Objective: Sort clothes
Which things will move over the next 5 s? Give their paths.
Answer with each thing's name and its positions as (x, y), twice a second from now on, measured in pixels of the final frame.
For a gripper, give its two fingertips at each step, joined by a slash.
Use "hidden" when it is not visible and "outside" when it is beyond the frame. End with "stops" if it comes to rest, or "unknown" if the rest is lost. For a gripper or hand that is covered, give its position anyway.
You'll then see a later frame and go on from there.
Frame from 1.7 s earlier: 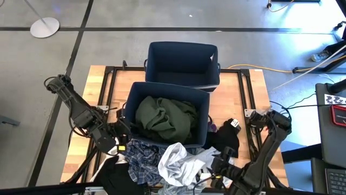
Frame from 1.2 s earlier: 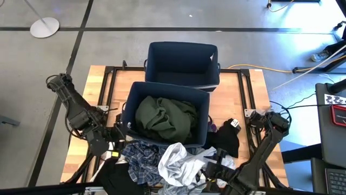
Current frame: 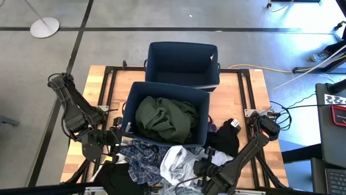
white shirt: (190, 165) (186, 166) (178, 168) (175, 161) (173, 144) (170, 125) (168, 107) (171, 115) (172, 120) stops
robot's right gripper: (196, 162)/(197, 161) (194, 165)/(195, 165) (188, 168)/(188, 168) (184, 151)/(184, 150) (184, 102)/(185, 101) (186, 65)/(187, 64) (176, 97)/(177, 96) (177, 112)/(178, 111) (167, 113)/(168, 112) (164, 118)/(166, 111) (172, 127)/(175, 117)

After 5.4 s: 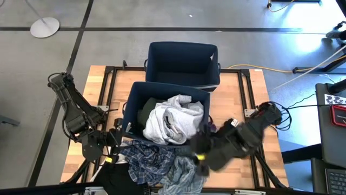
gray-blue striped garment: (185, 172) (185, 172) (185, 172) (185, 172) (184, 172) (183, 172) (183, 173) (180, 171) (173, 149) (165, 122) (168, 100)
robot's right gripper: (185, 157)/(187, 145) (199, 184)/(201, 171) (194, 175)/(196, 165) (187, 164)/(190, 156) (189, 161)/(191, 154) (191, 162)/(192, 161) (189, 167)/(189, 167) (180, 167)/(180, 166) (175, 145)/(175, 145) (173, 90)/(174, 89) (175, 76)/(176, 75)

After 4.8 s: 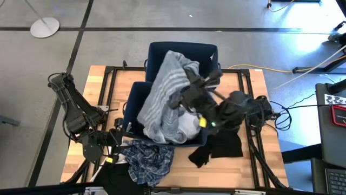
gray-blue striped garment: (168, 97) (168, 105) (169, 112) (170, 119) (169, 116) stops
robot's right gripper: (179, 68)/(180, 67) (166, 101)/(166, 100) (169, 114)/(169, 113) (162, 118)/(163, 116) (164, 119)/(167, 111) (176, 140)/(178, 131) (199, 165)/(202, 155) (209, 164)/(213, 156) (210, 160)/(215, 154) (204, 153)/(209, 148) (203, 150)/(205, 149)

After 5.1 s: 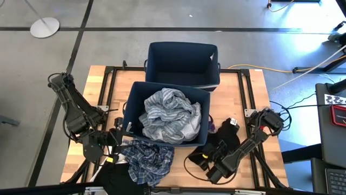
black garment with white tag: (217, 144) (215, 148) (208, 156) (198, 142) (189, 128) (179, 114) (181, 114) (182, 114) stops
robot's right gripper: (204, 150)/(205, 150) (208, 152)/(208, 152) (208, 159)/(208, 158) (206, 165)/(206, 164) (193, 150)/(193, 149) (183, 111)/(183, 110) (183, 105)/(184, 105) (180, 118)/(181, 117) (180, 124)/(183, 116) (189, 143)/(191, 135) (212, 166)/(214, 156)

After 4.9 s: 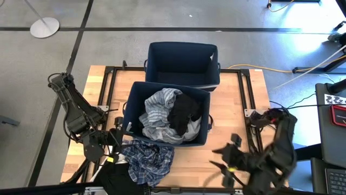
purple and gray socks: (208, 127) (208, 127) (208, 127) (208, 127) (208, 127) (207, 127) (207, 127) (207, 126) (210, 118) (206, 102) (206, 77)
robot's right gripper: (209, 160)/(211, 151) (213, 162)/(216, 155) (215, 145)/(219, 140) (214, 137)/(218, 132) (209, 135)/(214, 129) (200, 131)/(205, 125) (201, 126)/(202, 123) (205, 125)/(205, 125) (214, 118)/(214, 118) (207, 99)/(208, 99) (210, 72)/(210, 72)

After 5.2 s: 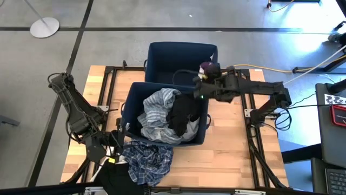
purple and gray socks: (205, 69) (202, 66) (185, 77) stops
robot's left gripper: (137, 137)/(136, 145) (137, 137)/(136, 145) (137, 137)/(136, 145) (133, 137)/(132, 144) (132, 161)/(128, 169) (138, 168)/(136, 176) (147, 164)/(146, 170) (149, 162)/(148, 169) (150, 164)/(149, 171) (141, 165)/(140, 172) (136, 159)/(135, 167)
robot's right gripper: (209, 66)/(209, 66) (203, 64)/(209, 62) (194, 80)/(201, 74) (188, 128)/(193, 119) (183, 171)/(185, 161) (174, 179)/(176, 169) (163, 177)/(164, 168) (159, 171)/(160, 163) (157, 163)/(157, 159) (158, 168)/(158, 167) (158, 173)/(158, 172)

